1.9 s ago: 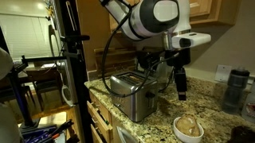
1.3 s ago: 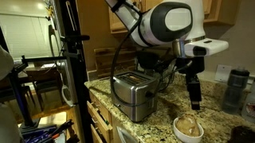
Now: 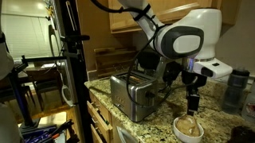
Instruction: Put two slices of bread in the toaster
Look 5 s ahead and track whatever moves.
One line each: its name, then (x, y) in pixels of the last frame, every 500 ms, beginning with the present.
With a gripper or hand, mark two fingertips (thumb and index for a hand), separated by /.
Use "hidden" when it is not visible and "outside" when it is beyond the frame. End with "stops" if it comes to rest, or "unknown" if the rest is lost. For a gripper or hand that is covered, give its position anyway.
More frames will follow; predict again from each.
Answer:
gripper: (190, 114)/(188, 100) (190, 114)/(189, 100) (189, 120)/(188, 106) (188, 125)/(187, 111) (191, 126)/(189, 112) (192, 120)/(189, 107) (190, 118)/(186, 106) (194, 121)/(189, 108) (193, 122)/(189, 111) (192, 122)/(189, 113) (190, 121)/(189, 116)

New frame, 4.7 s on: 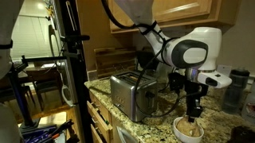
slice of bread: (188, 128) (188, 128) (188, 128) (188, 128) (188, 128) (189, 130) (189, 132) (190, 131) (191, 130) (194, 121) (200, 108)
gripper: (191, 121)/(189, 115) (190, 121)/(189, 116) (191, 123)/(188, 112) (192, 125)/(188, 111) (192, 127)/(188, 113) (190, 126)/(188, 118) (190, 124)/(189, 121) (190, 124)/(189, 121) (191, 122)/(190, 120) (197, 111)/(196, 109) (202, 98)/(201, 96)

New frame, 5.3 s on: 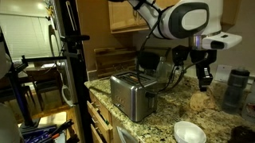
slice of bread: (203, 101) (199, 84) (191, 74) (182, 66) (173, 59) (165, 55) (157, 52) (150, 51) (145, 53) (141, 55) (137, 58)
gripper: (203, 91)/(202, 89) (201, 76)/(200, 74) (190, 61)/(189, 59) (182, 54)/(181, 52) (172, 50)/(172, 48) (164, 50)/(163, 49) (157, 48)/(157, 46) (151, 41)/(151, 40) (146, 44)/(146, 43) (143, 47)/(142, 46) (138, 50)/(138, 49)

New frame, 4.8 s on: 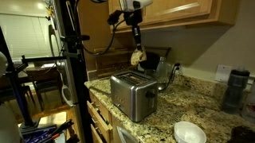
slice of bread: (138, 56) (136, 59) (134, 62) (133, 64) (132, 66) (133, 68) (134, 69) (134, 70) (134, 72) (134, 74) (136, 73)
human hand on the right: outside outside outside outside outside outside outside outside outside (41, 67)/(39, 72) (50, 66)/(49, 70)
gripper: (140, 49)/(139, 48) (136, 52)/(136, 51) (134, 56)/(134, 55) (132, 58)/(131, 57) (131, 59)/(131, 58) (132, 61)/(131, 60) (133, 61)/(132, 60) (132, 64)/(131, 62) (132, 66)/(131, 65) (132, 67)/(131, 66) (135, 65)/(134, 63)

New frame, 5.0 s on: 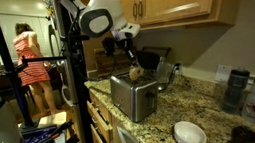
slice of bread: (136, 73) (135, 79) stops
human hand on the right: (50, 66)/(49, 70) (54, 65)/(53, 68) (56, 62)/(58, 65) (58, 62)/(60, 64) (57, 62)/(59, 65) (57, 62)/(59, 65) (57, 60)/(59, 63) (53, 59)/(54, 60) (49, 58)/(50, 59) (45, 57)/(47, 58) (44, 56)/(45, 57)
gripper: (135, 65)/(134, 63) (134, 66)/(134, 65) (134, 68)/(133, 67) (135, 71)/(133, 66) (137, 74)/(132, 66) (139, 75)/(134, 67) (140, 76)/(135, 68) (140, 76)/(136, 70) (140, 75)/(139, 73) stops

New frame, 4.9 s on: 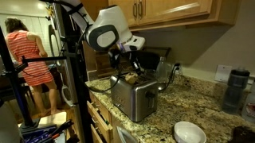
human hand on the right: (44, 56)/(45, 57) (43, 56)/(44, 57) (42, 56)/(44, 57) (42, 56)/(44, 58) (42, 56)/(44, 58) (42, 56)/(43, 58) (41, 56)/(43, 58) (41, 56)/(43, 58) (41, 56)/(42, 58) stops

